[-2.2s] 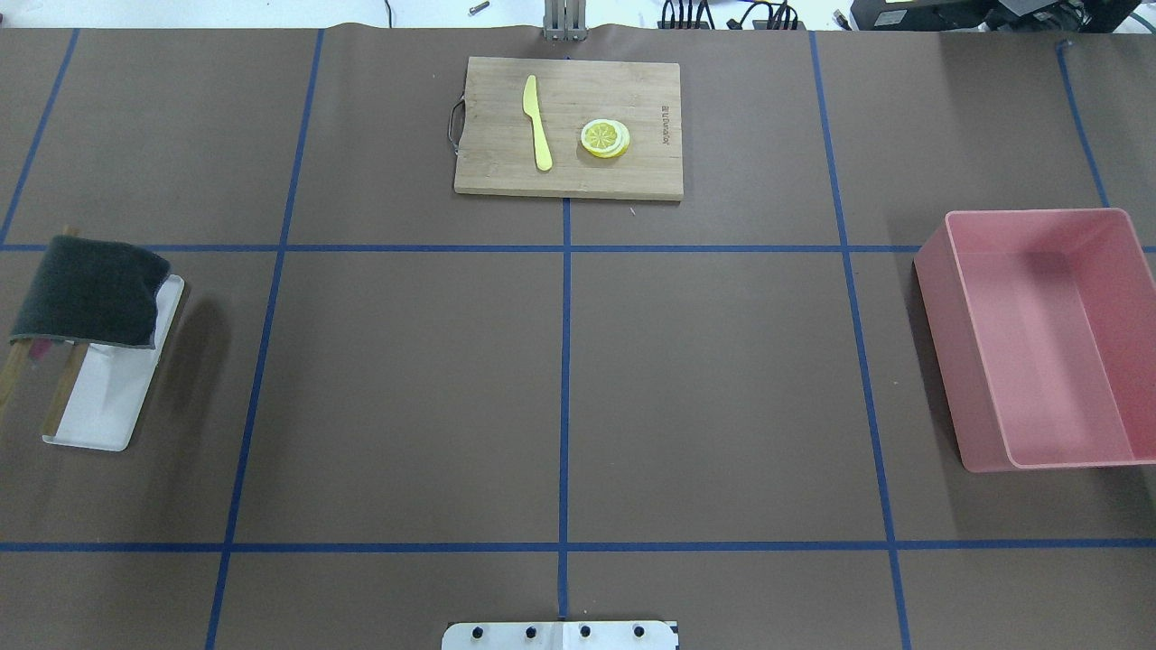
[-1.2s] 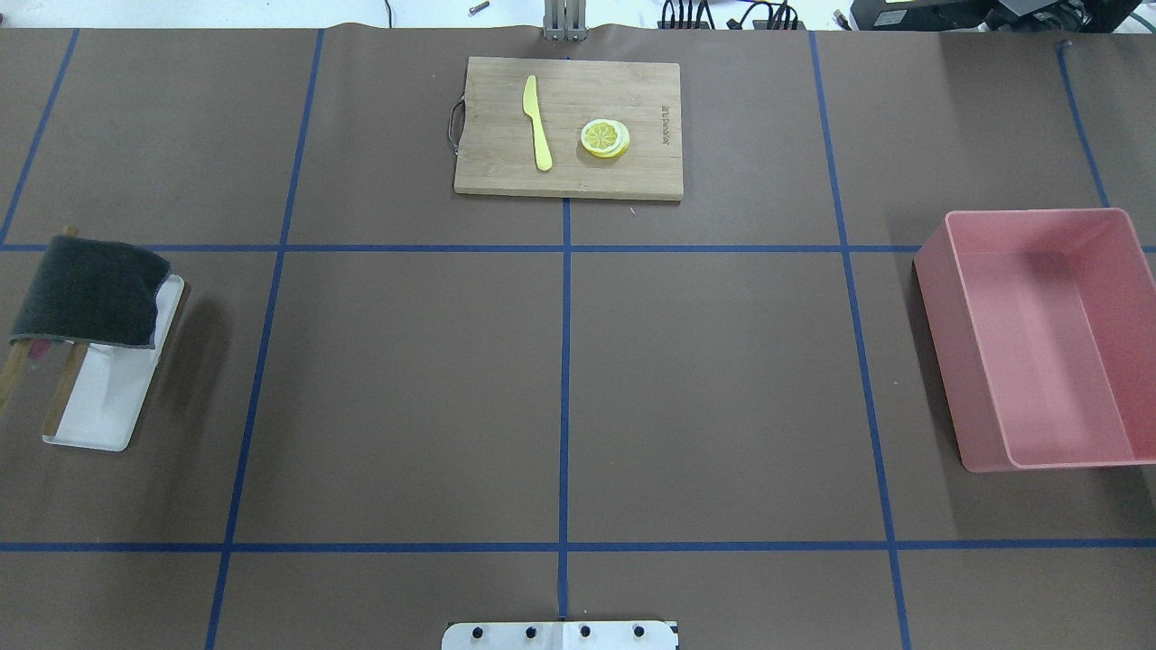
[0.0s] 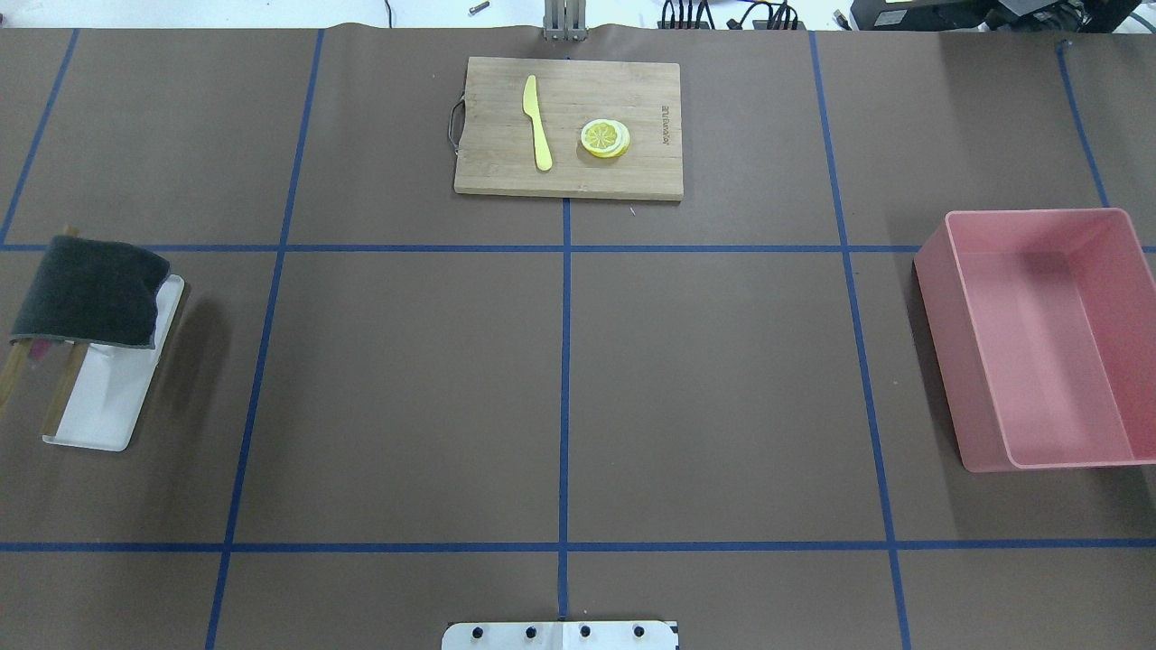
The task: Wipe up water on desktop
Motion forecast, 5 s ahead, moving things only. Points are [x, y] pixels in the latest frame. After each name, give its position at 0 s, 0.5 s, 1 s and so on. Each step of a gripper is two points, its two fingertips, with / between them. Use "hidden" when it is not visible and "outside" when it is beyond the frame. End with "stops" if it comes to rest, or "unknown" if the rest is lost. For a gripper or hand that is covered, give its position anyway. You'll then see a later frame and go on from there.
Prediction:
robot's left gripper: outside outside outside outside outside outside outside/[15, 263] outside/[46, 279] [25, 288]/[51, 287] [39, 284]/[51, 284] [39, 284]/[40, 284]

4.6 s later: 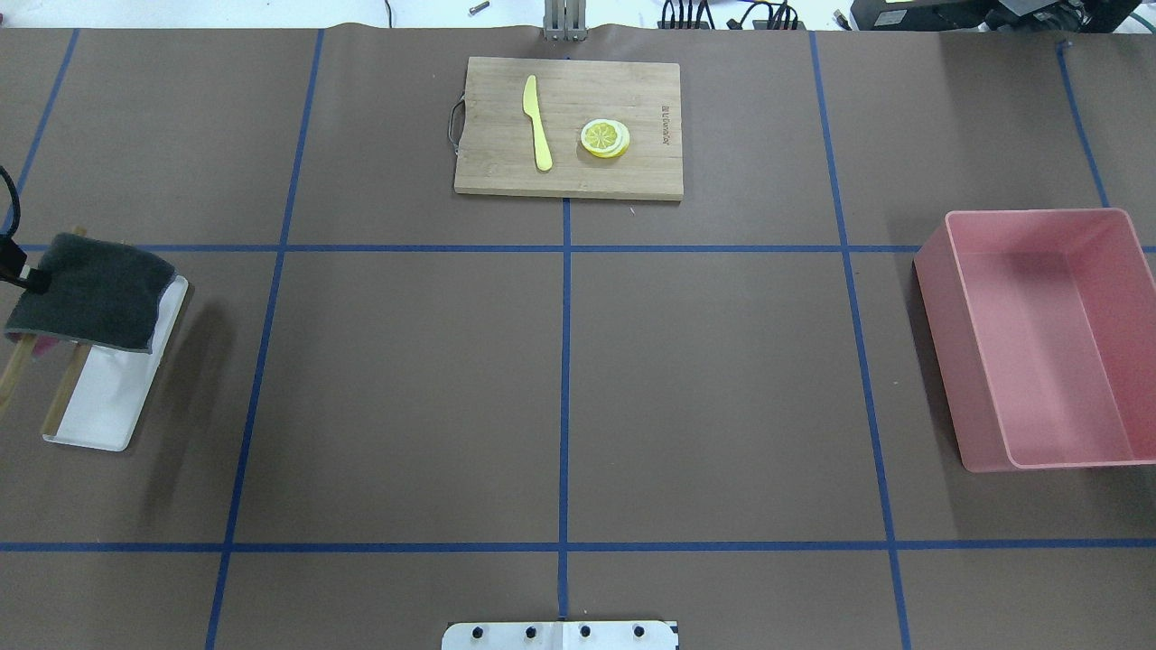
grey and pink cloth: [90, 294] [85, 284] [72, 221] [60, 158] [177, 126] [327, 139] [445, 170] [522, 195] [571, 210] [590, 229] [602, 247]
robot's left gripper: [41, 284]/[49, 284] [36, 283]/[37, 283] outside outside [133, 81]/[135, 79] [315, 92]/[317, 90] [429, 125]/[430, 123] [514, 161]/[515, 159] [561, 170]/[562, 168] [583, 190]/[584, 188] [598, 211]/[599, 209]
robot's right gripper: outside outside outside outside [1063, 183]/[1117, 152] [944, 179]/[989, 139] [764, 209]/[806, 159] [638, 244]/[683, 190] [611, 259]/[656, 203] [608, 261]/[649, 209] [611, 256]/[646, 212]

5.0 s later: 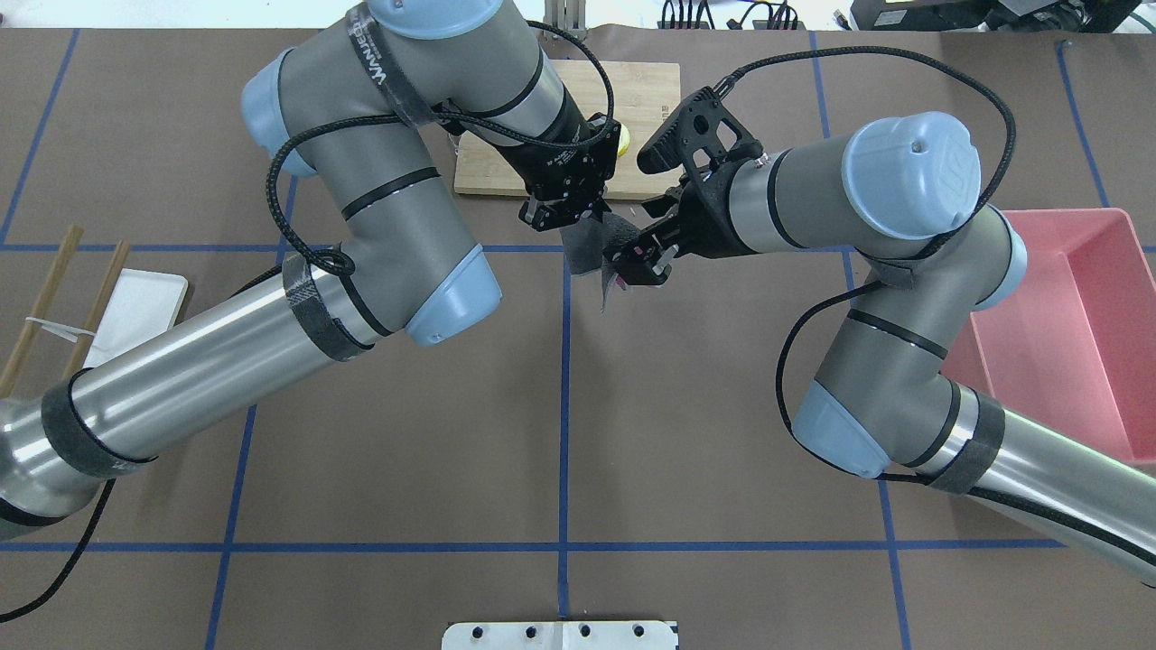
grey and pink cloth: [601, 247] [605, 251] [604, 251] [620, 258] [630, 262] [672, 253] [732, 244] [772, 245] [800, 257] [781, 304] [749, 369]
robot's left gripper: [598, 211]/[599, 209] [597, 213]/[598, 212] [593, 214]/[595, 212] [593, 214]/[598, 209] [569, 217]/[611, 167] [504, 202]/[560, 147] [356, 155]/[430, 134] [230, 122]/[308, 117] [166, 118]/[246, 112] [158, 124]/[237, 118] [141, 115]/[221, 109]
robot's right gripper: [611, 256]/[646, 212] [623, 242]/[633, 229] [631, 242]/[638, 233] [638, 241]/[639, 240] [640, 243]/[641, 241] [688, 247]/[689, 245] [777, 211]/[778, 210] [837, 209]/[838, 207] [847, 253]/[848, 251] [802, 331]/[803, 329] [733, 427]/[734, 425]

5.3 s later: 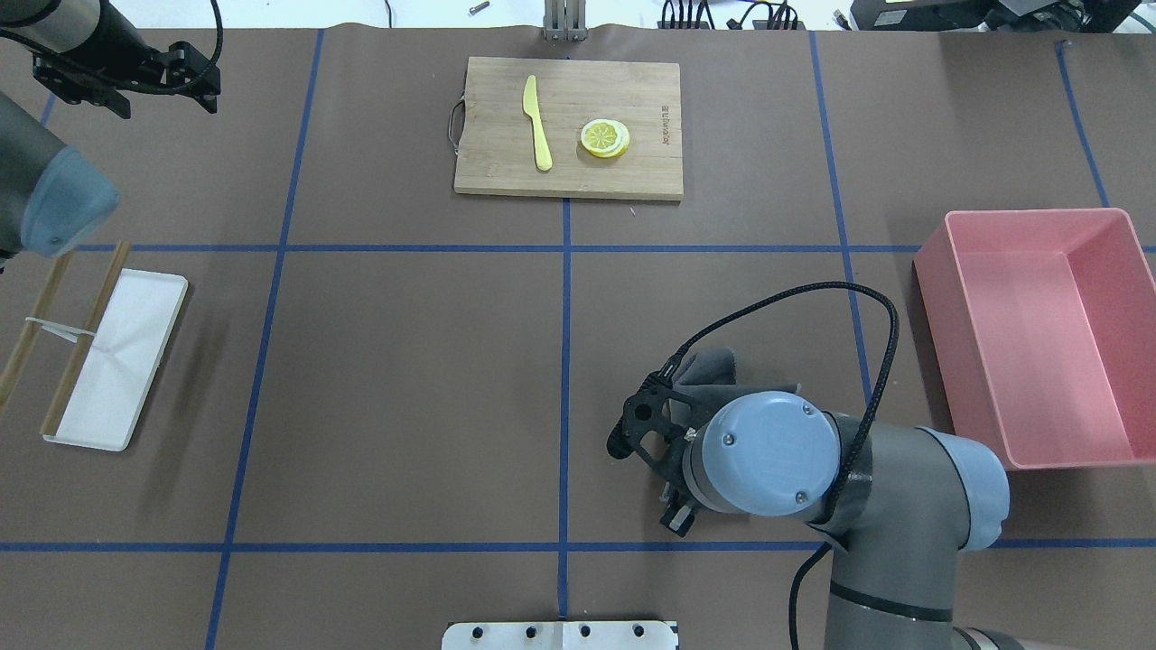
grey and pink cloth: [726, 412] [668, 470] [643, 448] [663, 396] [729, 325] [768, 284] [776, 275] [793, 343] [791, 385] [784, 419] [777, 418]
robot's right gripper: [692, 477]/[693, 476] [641, 512]/[641, 510] [640, 436]/[641, 435] [699, 346]/[700, 345] [783, 263]/[784, 263] [849, 203]/[850, 202] [797, 256]/[798, 255] [813, 347]/[815, 346] [844, 440]/[845, 439] [799, 474]/[800, 473] [758, 353]/[760, 352]

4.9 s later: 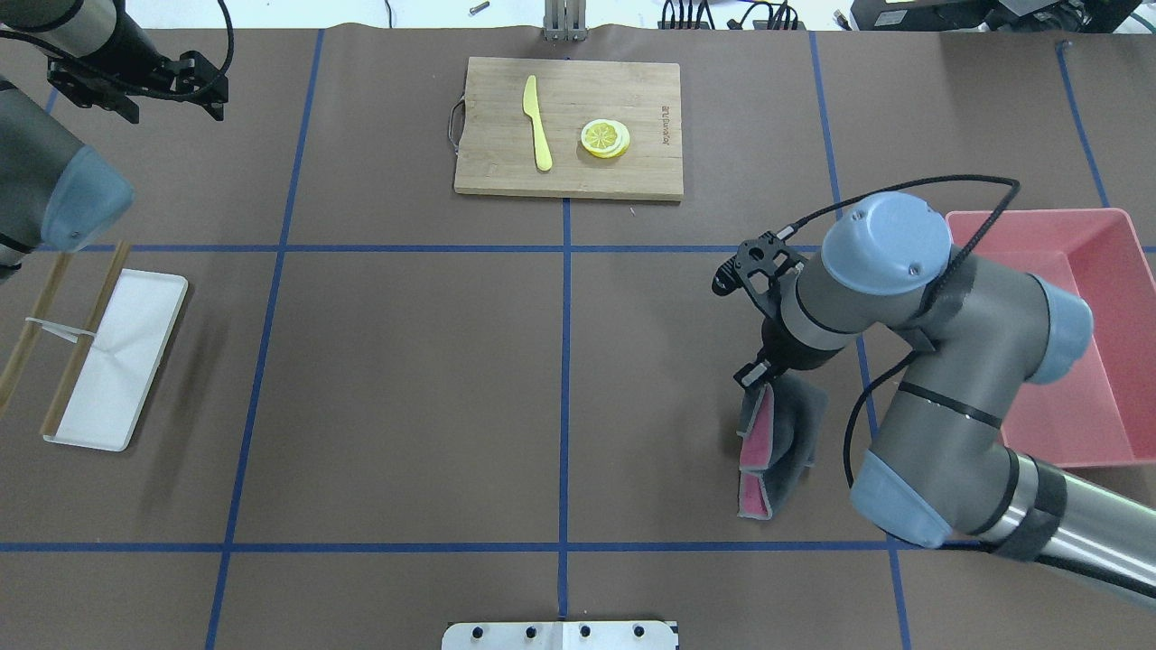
grey and pink cloth: [778, 442] [772, 358] [773, 288] [797, 150] [890, 145] [1026, 208] [1051, 285] [1008, 320] stops
robot's left gripper: [137, 113]/[215, 112] [139, 113]/[217, 112] [141, 111]/[220, 110] [143, 109]/[221, 108] [144, 109]/[223, 107] [144, 109]/[222, 108] [141, 110]/[219, 108] [86, 104]/[166, 100] outside outside outside
robot's right gripper: [761, 386]/[762, 385] [759, 285]/[761, 284] [776, 208]/[778, 207] [833, 123]/[834, 122] [982, 60]/[984, 60] outside outside outside outside outside outside

